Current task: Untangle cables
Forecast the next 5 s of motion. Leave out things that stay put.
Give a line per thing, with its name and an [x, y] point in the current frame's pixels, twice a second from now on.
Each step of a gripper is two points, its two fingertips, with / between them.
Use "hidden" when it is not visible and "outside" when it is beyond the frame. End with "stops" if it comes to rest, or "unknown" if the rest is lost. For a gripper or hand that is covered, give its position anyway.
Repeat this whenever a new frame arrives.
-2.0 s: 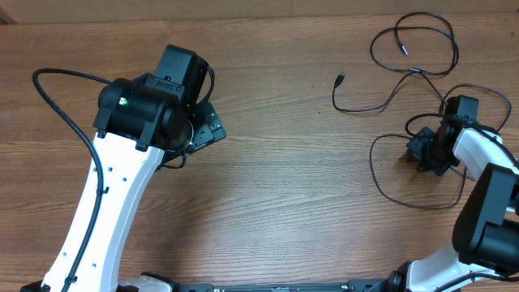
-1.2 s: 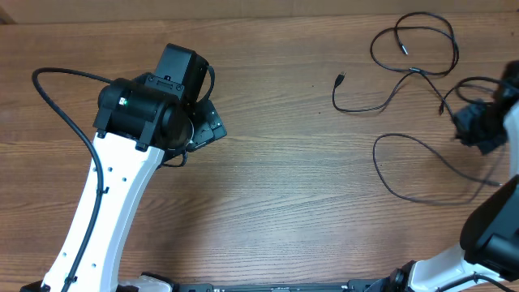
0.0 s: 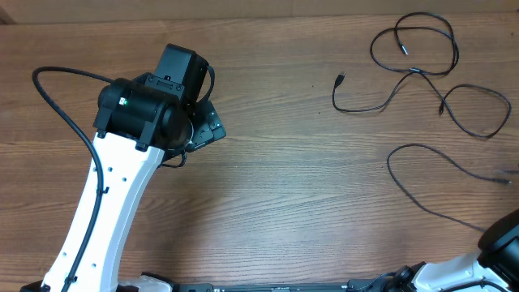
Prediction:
robot's right gripper: outside [511, 145]/outside [487, 175]/[493, 192] [472, 165]/[480, 182] [467, 170]/[468, 174] [457, 165]/[457, 165] [456, 157]/[456, 157] [458, 161]/[458, 161] [476, 152]/[484, 173] [469, 152]/[475, 166] [468, 158]/[472, 166]

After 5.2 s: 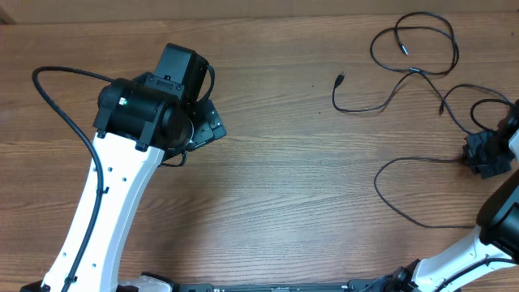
robot's right gripper: [468, 158]/[472, 166] [468, 161]/[469, 164] [479, 167]/[479, 167] [490, 178]/[490, 178] [487, 168]/[495, 189] [487, 150]/[498, 184] [453, 131]/[467, 168] [420, 132]/[446, 168] [422, 144]/[453, 180] [391, 171]/[428, 198] [379, 192]/[418, 214]

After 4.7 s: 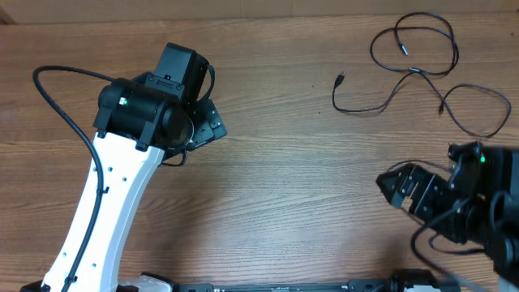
robot's right gripper: [382, 182]/[420, 205] [379, 191]/[418, 213] [384, 191]/[424, 213] [384, 186]/[425, 208] [361, 176]/[399, 185] [356, 174]/[393, 176] [362, 162]/[400, 161] [373, 170]/[413, 172] [379, 165]/[419, 169] [389, 161]/[428, 167] [387, 159]/[425, 165]

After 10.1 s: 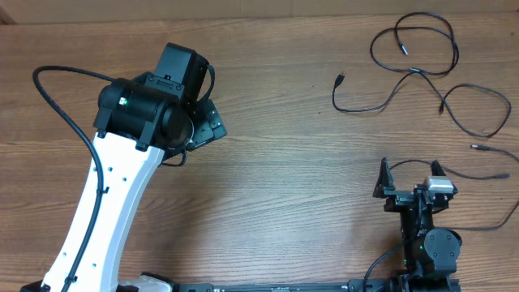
robot's left gripper: [165, 152]/[210, 130] [162, 152]/[208, 131] [149, 166]/[198, 148] [147, 188]/[194, 171] [155, 190]/[199, 176] [160, 199]/[203, 193] [161, 201]/[203, 199] [168, 193]/[210, 200] [165, 195]/[206, 202] [165, 190]/[207, 197] [158, 179]/[199, 183]

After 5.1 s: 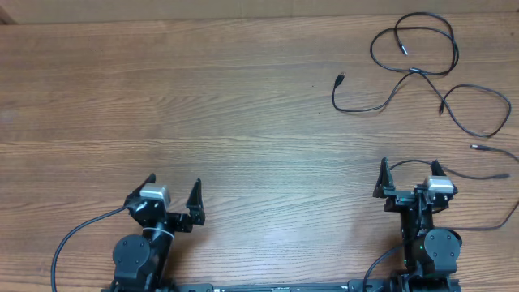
robot's left gripper: [156, 176]/[198, 179] [149, 169]/[191, 171] [141, 170]/[185, 171] [133, 173]/[176, 169] stops

